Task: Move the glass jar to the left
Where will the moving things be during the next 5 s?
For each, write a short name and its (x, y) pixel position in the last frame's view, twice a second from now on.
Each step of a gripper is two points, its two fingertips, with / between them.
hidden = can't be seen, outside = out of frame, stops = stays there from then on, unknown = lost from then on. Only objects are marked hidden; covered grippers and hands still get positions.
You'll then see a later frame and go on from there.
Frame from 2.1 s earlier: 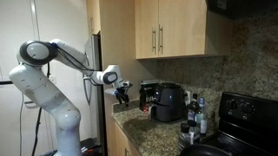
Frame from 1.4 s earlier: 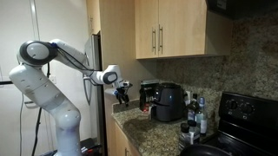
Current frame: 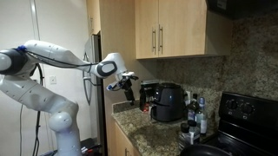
gripper: (133, 105)/(133, 101) (144, 107)/(146, 102) (153, 113)/(158, 107) (161, 117)/(168, 111) (171, 119)/(175, 113) (172, 121)/(173, 114) (177, 125)/(175, 117) (181, 128)/(178, 121) (183, 129)/(179, 122) (187, 133)/(185, 125) (188, 135)/(187, 130)

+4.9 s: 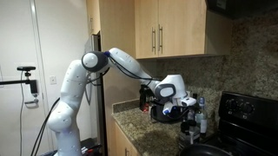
glass spice jar with black lid: (185, 138) (181, 137) (165, 126) (151, 120) (140, 112) (131, 102) (121, 91) (120, 94) (121, 98) (123, 101) (126, 103)
gripper: (188, 135)/(187, 129) (185, 134)/(185, 130) (172, 121)/(170, 117) (154, 112)/(152, 109) (141, 104)/(138, 101) (130, 95)/(127, 93) (123, 86)/(119, 85) (123, 87)/(119, 86) (123, 93)/(120, 92) (126, 95)/(122, 95) (129, 98)/(125, 97)

